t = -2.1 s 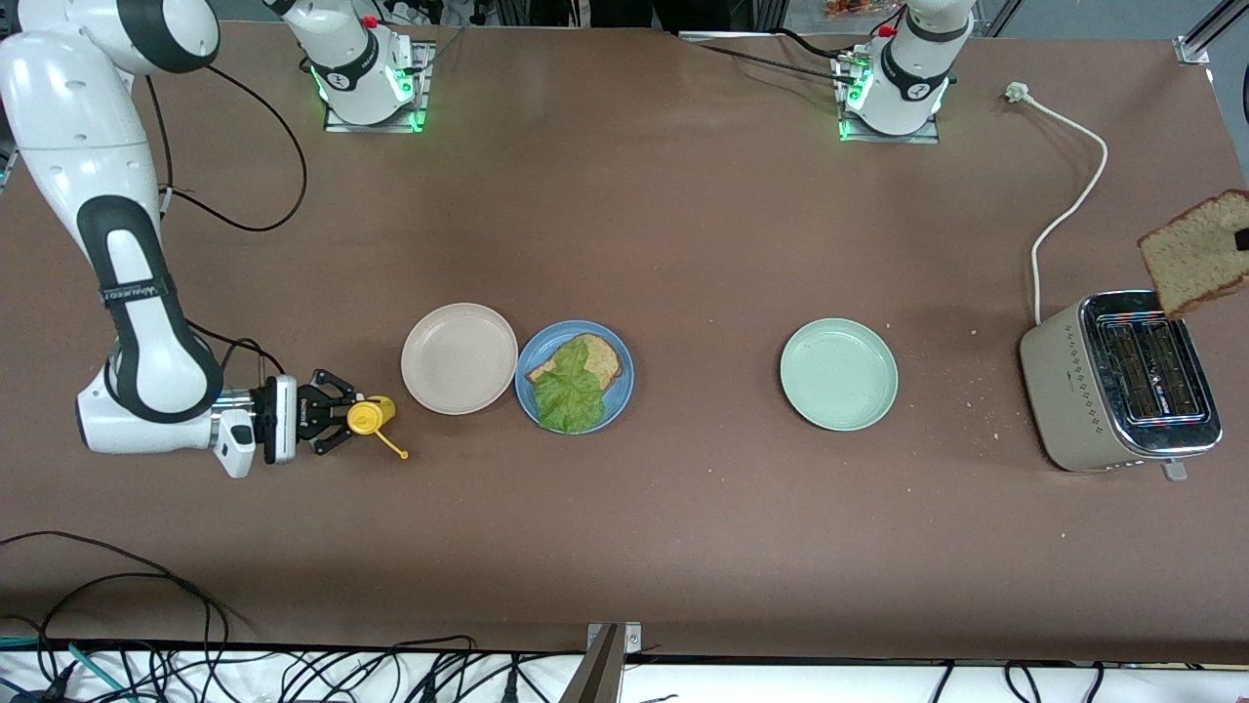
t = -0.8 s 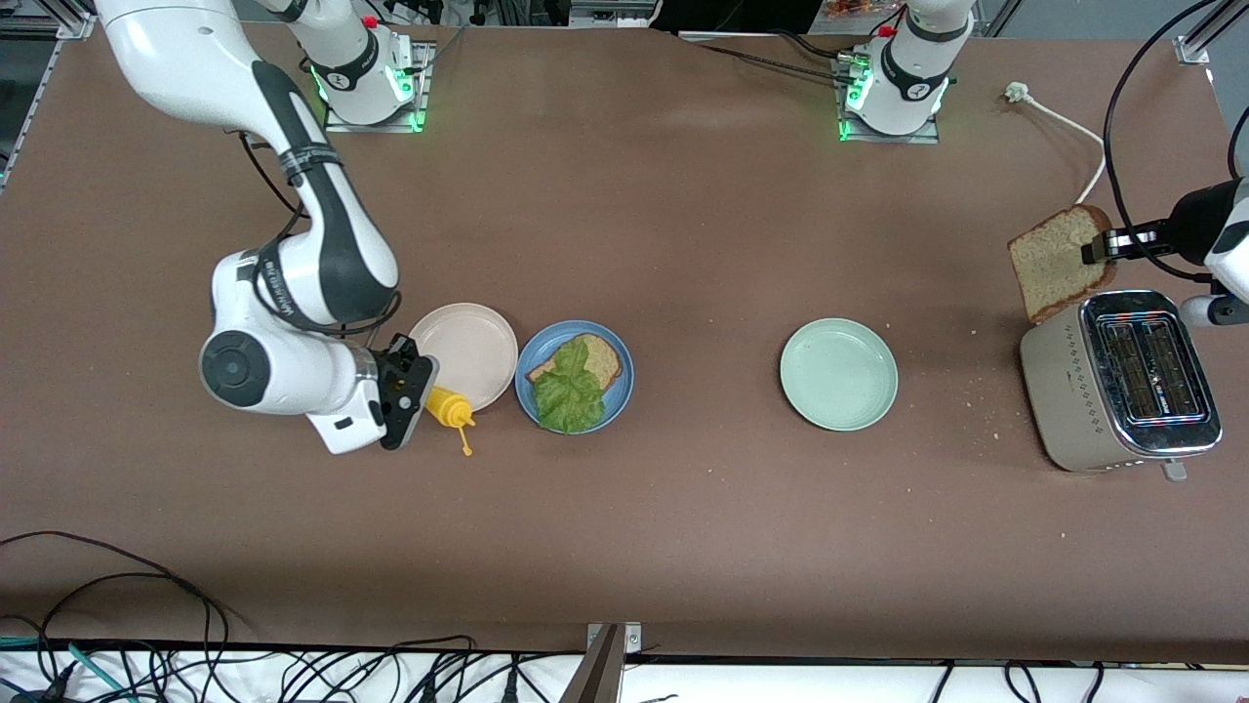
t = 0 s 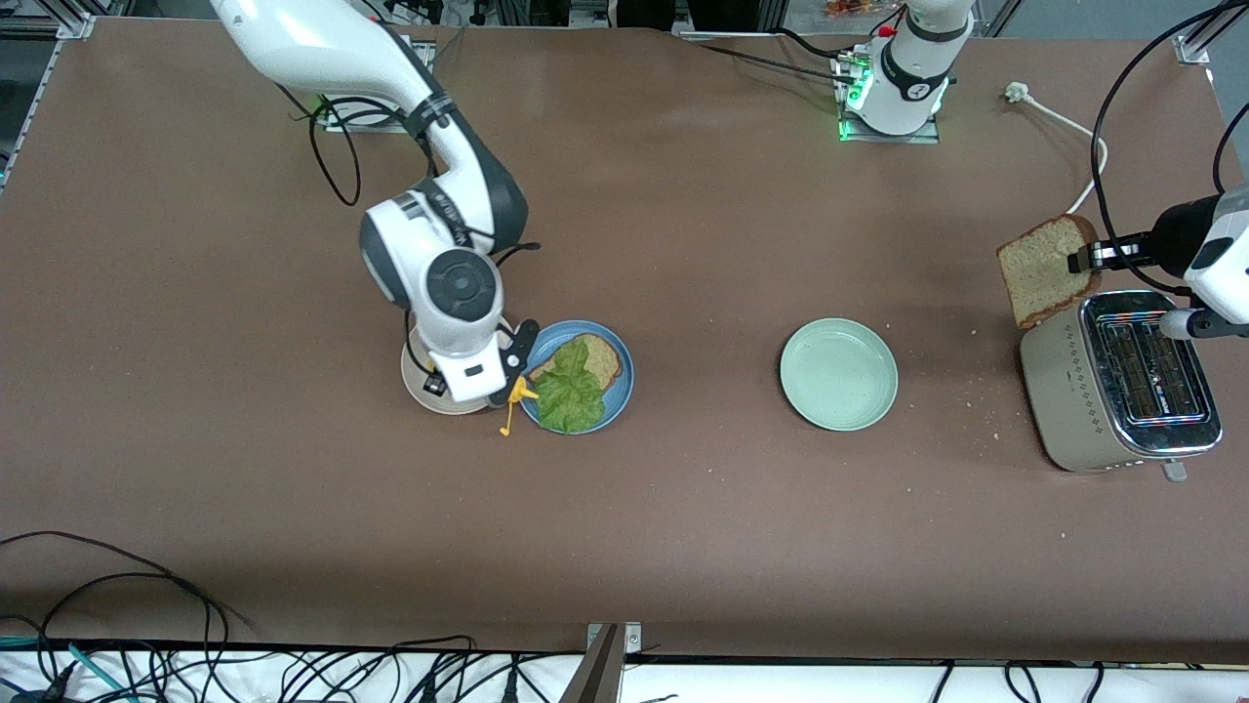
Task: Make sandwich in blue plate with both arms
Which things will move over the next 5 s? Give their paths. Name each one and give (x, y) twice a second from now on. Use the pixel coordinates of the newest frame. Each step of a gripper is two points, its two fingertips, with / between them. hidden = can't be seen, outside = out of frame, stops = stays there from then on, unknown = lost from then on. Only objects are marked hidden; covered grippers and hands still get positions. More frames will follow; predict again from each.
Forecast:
yellow mustard bottle: (500, 381) (489, 365) (482, 365) (484, 363) (483, 363) (483, 363) (479, 363) (406, 367) (383, 371) (363, 373) (363, 370)
toasted bread slice: (1048, 269) (1046, 269) (1046, 269) (1046, 269) (1043, 270) (1041, 271) (1036, 271) (962, 273) (798, 308) (663, 360) (618, 367)
robot's left gripper: (1075, 257)/(1081, 257) (1074, 258)/(1080, 257) (1074, 258)/(1080, 257) (1074, 258)/(1080, 257) (1072, 258)/(1078, 257) (1070, 258)/(1076, 257) (1065, 260)/(1072, 259) (992, 263)/(997, 262) (809, 298)/(814, 295) (671, 349)/(675, 345) (593, 365)/(596, 362)
robot's right gripper: (447, 369)/(452, 361) (460, 353)/(464, 346) (447, 356)/(451, 349) (449, 356)/(453, 349) (451, 356)/(454, 350) (450, 353)/(454, 346) (426, 346)/(431, 338) (377, 359)/(380, 350) (373, 367)/(374, 358) stops

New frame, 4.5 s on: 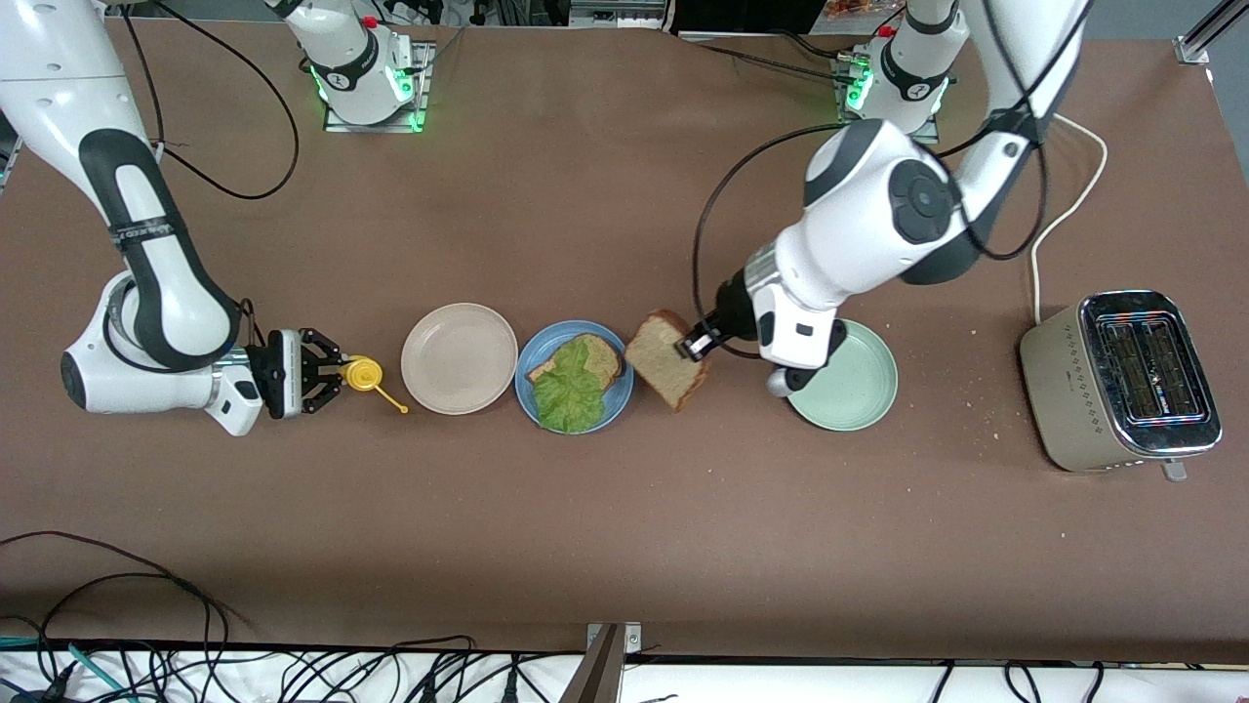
toasted bread slice: (665, 359) (620, 366) (575, 373) (564, 374) (561, 377) (555, 377) (554, 377) (561, 377) stops
robot's left gripper: (677, 346)/(681, 343) (595, 364)/(598, 361) (576, 364)/(580, 361) (574, 358)/(577, 356) (572, 367)/(575, 364) (562, 361)/(565, 358) (566, 364)/(569, 361) (584, 356)/(587, 353) (588, 359)/(601, 345) (591, 378)/(621, 342) (635, 356)/(673, 317)
robot's right gripper: (360, 372)/(359, 363) (368, 370)/(368, 362) (378, 366)/(378, 358) (381, 379)/(379, 351) (364, 397)/(361, 348) (324, 417)/(321, 367) (281, 425)/(286, 372) (260, 417)/(276, 364) (254, 399)/(286, 355) (255, 382)/(303, 352) (250, 369)/(309, 349)

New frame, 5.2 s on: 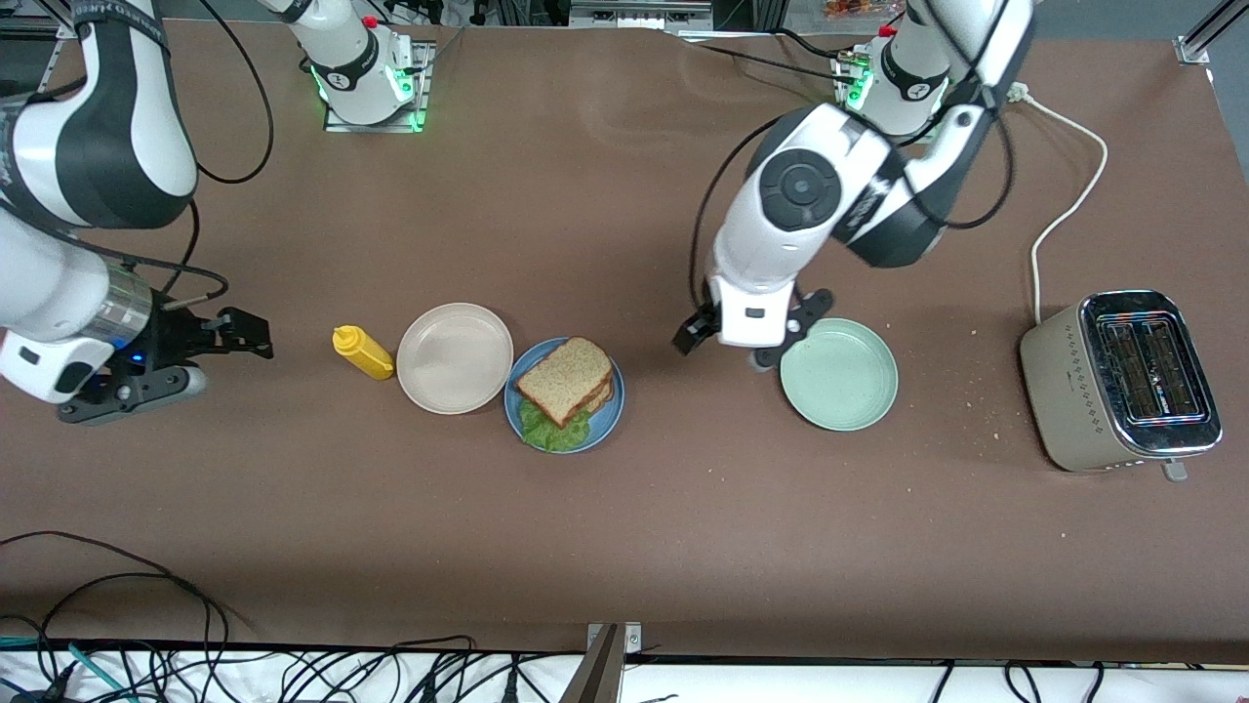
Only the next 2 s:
robot's left gripper: (691, 339)/(734, 299) (833, 335)/(889, 300) (935, 326)/(999, 301) (985, 319)/(1051, 298) (1007, 286)/(1071, 273)
robot's right gripper: (198, 373)/(267, 353) (155, 379)/(226, 371) (153, 361)/(227, 357) (135, 362)/(209, 357) (140, 361)/(213, 356)

